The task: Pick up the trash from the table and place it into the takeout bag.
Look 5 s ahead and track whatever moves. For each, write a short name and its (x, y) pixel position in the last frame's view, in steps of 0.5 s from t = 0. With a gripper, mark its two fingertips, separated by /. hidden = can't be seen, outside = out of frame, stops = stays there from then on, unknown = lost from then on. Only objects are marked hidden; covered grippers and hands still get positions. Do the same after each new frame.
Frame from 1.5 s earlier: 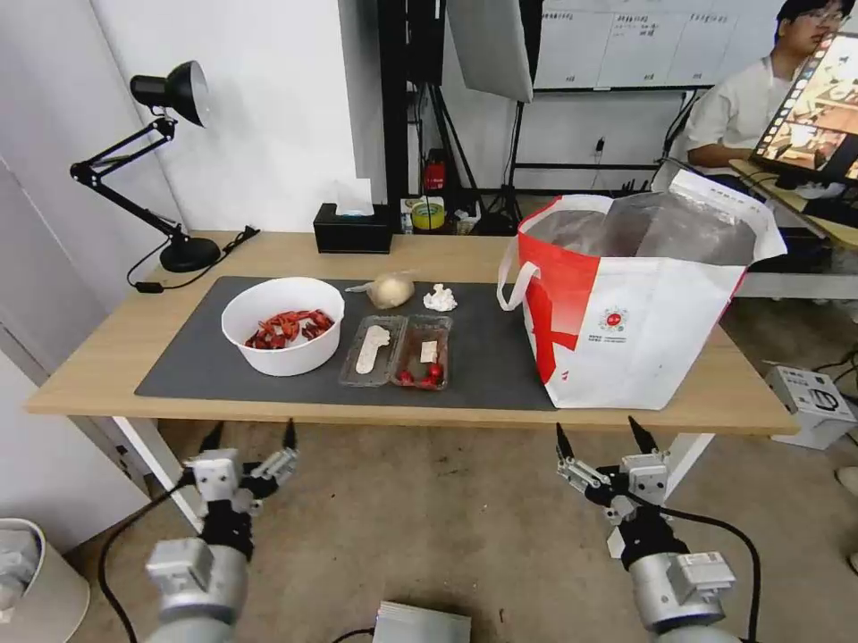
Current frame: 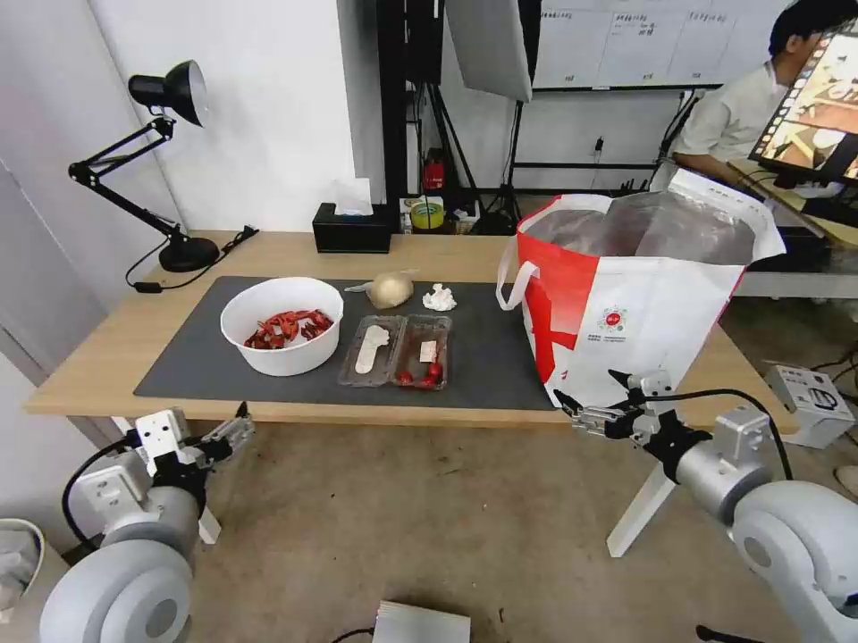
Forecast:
robot's left gripper: (175, 427)/(245, 403) (215, 414)/(279, 395) (234, 410)/(296, 392) (242, 400)/(305, 385) (259, 398)/(321, 387) (286, 408)/(345, 397) (303, 414)/(357, 397) (323, 415)/(371, 391) (344, 403)/(380, 366) (363, 400)/(396, 360) (372, 399)/(403, 358)
robot's right gripper: (612, 374)/(557, 394) (609, 375)/(554, 394) (608, 375)/(553, 394) (601, 378)/(547, 397) (598, 377)/(544, 396) (596, 377)/(542, 397) (591, 381)/(538, 400) stops

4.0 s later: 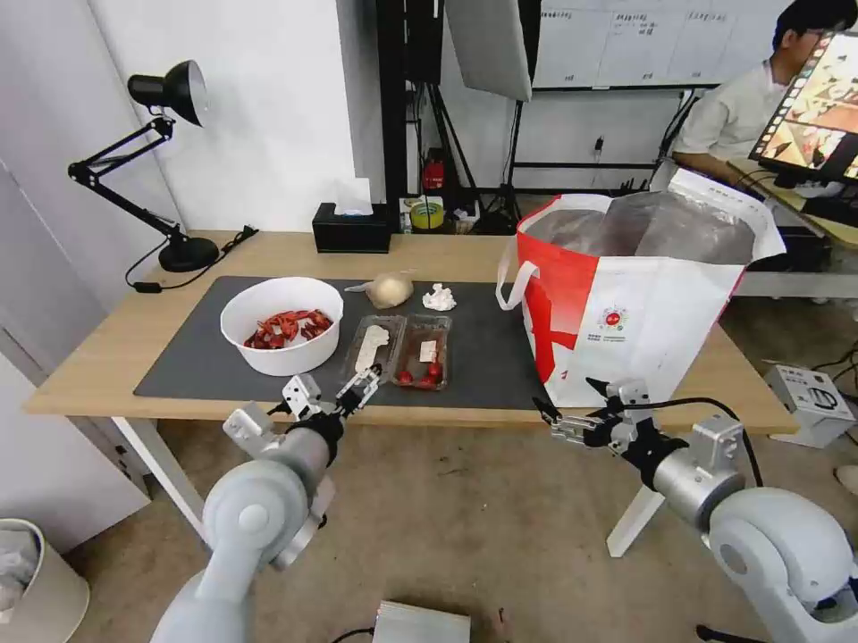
clear plastic clamshell box: (395, 351) (395, 351) (395, 351) (395, 351) (396, 350) (398, 346) (400, 343) (406, 343) (414, 346) (422, 349) (424, 350)
robot's left gripper: (344, 403)/(380, 366) (363, 400)/(396, 360) (372, 399)/(403, 358) (375, 394)/(404, 353) (372, 389)/(400, 347) (371, 381)/(394, 335) (365, 370)/(386, 323) (366, 359)/(385, 312) (378, 351)/(399, 304) (399, 358)/(428, 316) (379, 327)/(416, 308)
robot's right gripper: (589, 382)/(536, 402) (591, 384)/(537, 402) (593, 384)/(540, 402) (594, 385)/(541, 402) (595, 386)/(542, 404) (597, 389)/(544, 407) (596, 389)/(543, 407) (596, 389)/(543, 407) (598, 389)/(545, 406) (604, 389)/(550, 406) (605, 390)/(551, 407)

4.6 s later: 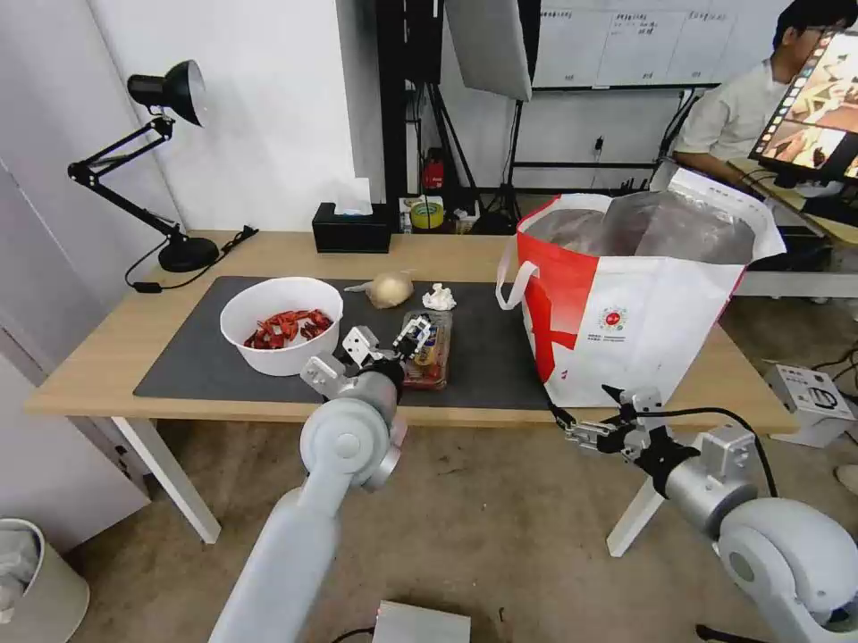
robot's left gripper: (394, 353)/(426, 314) (381, 321)/(416, 309) (416, 322)/(424, 324) (437, 336)/(437, 336) (432, 352)/(432, 352) (425, 357)/(425, 357) (421, 358)/(421, 359) (421, 361)/(422, 361) (423, 360)/(423, 360) stops
robot's right gripper: (606, 390)/(552, 407) (605, 389)/(551, 407) (600, 387)/(547, 403) (594, 386)/(542, 399) (560, 379)/(516, 382) (517, 370)/(486, 355) (495, 354)/(468, 330) (481, 348)/(449, 322) (470, 344)/(435, 319) (459, 347)/(422, 323) (453, 348)/(414, 326)

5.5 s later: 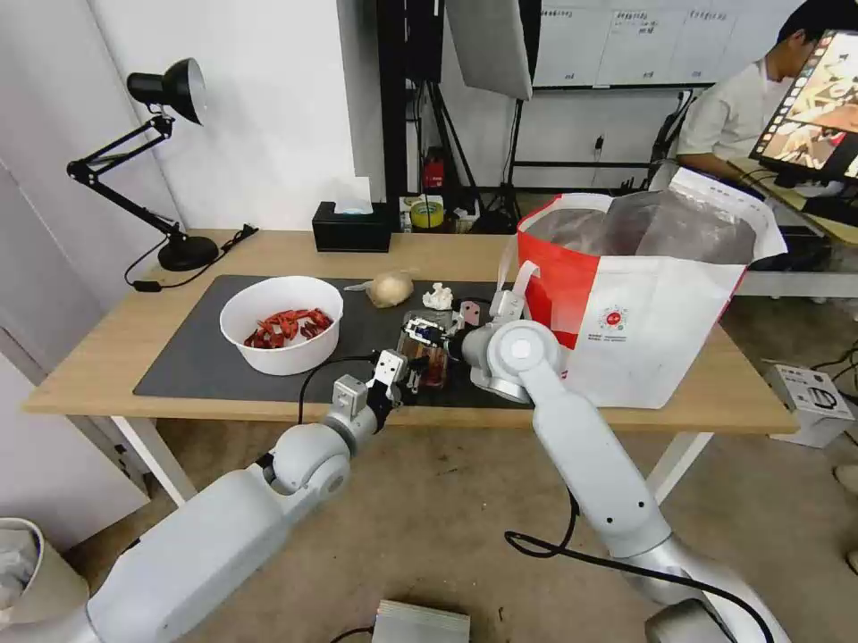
clear plastic clamshell box: (422, 348) (422, 348) (417, 348) (416, 348) (417, 348) (414, 342) (417, 321) (436, 261) (494, 192) (579, 157) (616, 171)
robot's left gripper: (428, 358)/(428, 358) (430, 357)/(430, 357) (429, 359)/(429, 359) (427, 357)/(427, 357) (420, 353)/(420, 353) (362, 351)/(369, 353) (307, 352)/(345, 362) (283, 359)/(340, 373) (266, 364)/(325, 376) stops
robot's right gripper: (446, 348)/(404, 328) (443, 352)/(402, 332) (434, 353)/(412, 342) (427, 351)/(427, 351) (429, 351)/(429, 351) (424, 338)/(423, 338) (424, 322)/(424, 322) (442, 259)/(441, 259) (497, 177)/(496, 177) (596, 147)/(596, 147) (641, 164)/(641, 164)

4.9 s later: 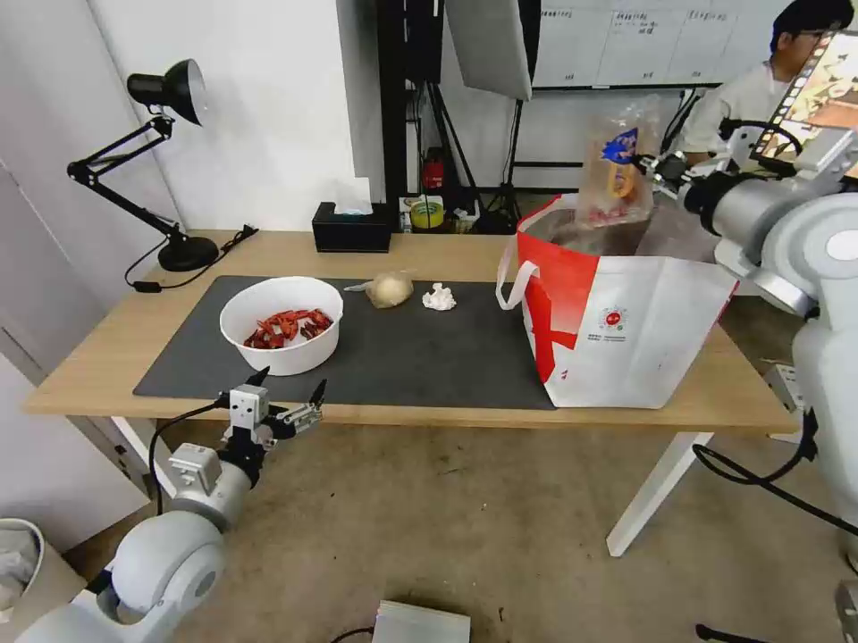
clear plastic clamshell box: (617, 165) (615, 195) (613, 226) hidden hidden hidden hidden hidden hidden hidden hidden
robot's left gripper: (266, 370)/(326, 382) (270, 370)/(329, 382) (273, 372)/(331, 382) (278, 372)/(335, 383) (271, 369)/(330, 380) (246, 367)/(306, 376) (240, 370)/(301, 378) (233, 384)/(293, 390) (238, 398)/(297, 402) (237, 405)/(296, 410) (240, 406)/(299, 410)
robot's right gripper: (636, 158)/(635, 158) (644, 206)/(644, 206) (632, 220)/(631, 220) (642, 237)/(628, 224) (635, 191)/(603, 160) (559, 230)/(508, 245) (566, 306)/(514, 330) (568, 357)/(518, 375) (570, 391)/(520, 407) (566, 400)/(516, 415) (555, 394)/(506, 411)

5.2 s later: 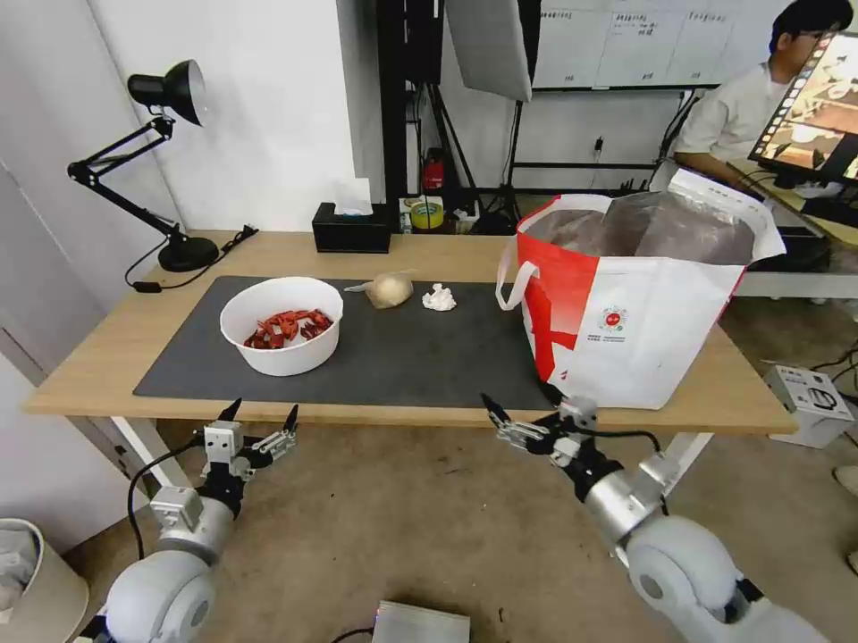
robot's right gripper: (532, 380)/(483, 397) (492, 347)/(442, 362) (468, 324)/(417, 329) (455, 304)/(403, 305) (480, 294)/(429, 293) (489, 289)/(439, 285) (493, 292)/(444, 288) (494, 291)/(447, 286) (497, 289)/(449, 286) (488, 286)/(441, 290) (485, 283)/(439, 290)

